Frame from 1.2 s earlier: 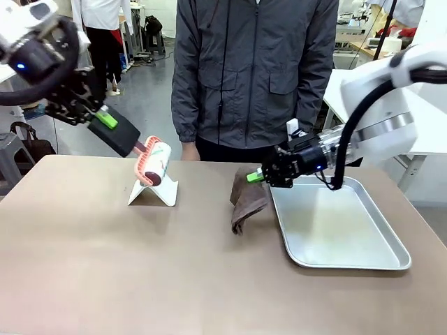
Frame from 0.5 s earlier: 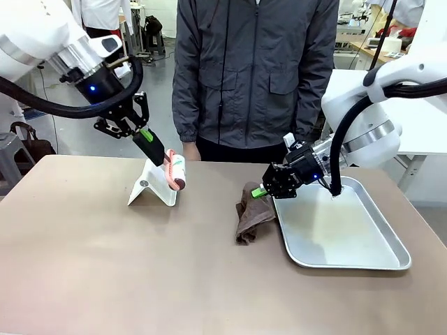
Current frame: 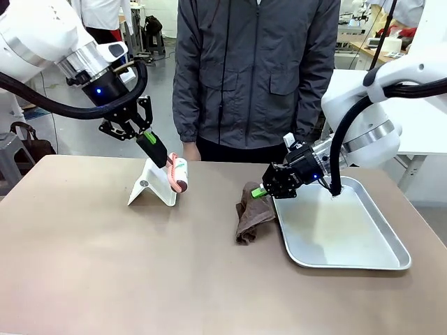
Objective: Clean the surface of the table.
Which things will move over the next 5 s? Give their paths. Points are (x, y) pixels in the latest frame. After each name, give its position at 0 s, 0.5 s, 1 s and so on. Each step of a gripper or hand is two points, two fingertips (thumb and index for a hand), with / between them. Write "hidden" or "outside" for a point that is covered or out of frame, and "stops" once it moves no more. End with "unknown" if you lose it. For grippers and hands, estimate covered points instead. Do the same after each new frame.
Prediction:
pink lint roller with black handle: (163, 162) (164, 165) (163, 166) (160, 170) (159, 173) (159, 174) stops
brown cloth: (254, 213) (253, 214) (249, 216) stops
hand on the left: (200, 167)/(195, 178) (203, 166)/(197, 177) (207, 166)/(201, 177) (212, 166)/(206, 177) (217, 165)/(210, 177) (220, 165)/(213, 177) (219, 166)/(212, 177) (217, 166)/(210, 177) (214, 166)/(208, 177) stops
robot's left gripper: (155, 144)/(148, 148) (155, 146)/(148, 150) (155, 151)/(148, 154) (152, 155)/(146, 159) (151, 157)/(145, 161) (152, 158)/(145, 162) (151, 159)/(145, 162) (157, 152)/(133, 164) (152, 150)/(130, 161) (141, 139)/(113, 155) (126, 129)/(103, 154)
robot's right gripper: (254, 198)/(253, 196) (254, 198)/(253, 197) (248, 204)/(247, 203) (245, 205)/(244, 204) (245, 206)/(244, 204) (245, 206)/(244, 205) (245, 206)/(244, 205) (253, 211)/(240, 197) (255, 213)/(240, 197) (254, 212)/(239, 195) (261, 204)/(245, 189)

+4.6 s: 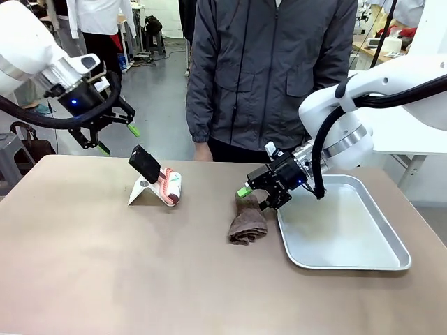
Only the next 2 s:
robot's left gripper: (139, 137)/(112, 155) (119, 129)/(98, 155) (76, 140)/(69, 173) (36, 145)/(44, 180) (36, 144)/(44, 179)
robot's right gripper: (255, 212)/(239, 196) (265, 202)/(250, 185) (294, 192)/(288, 166) (337, 184)/(345, 153) (340, 179)/(349, 149)

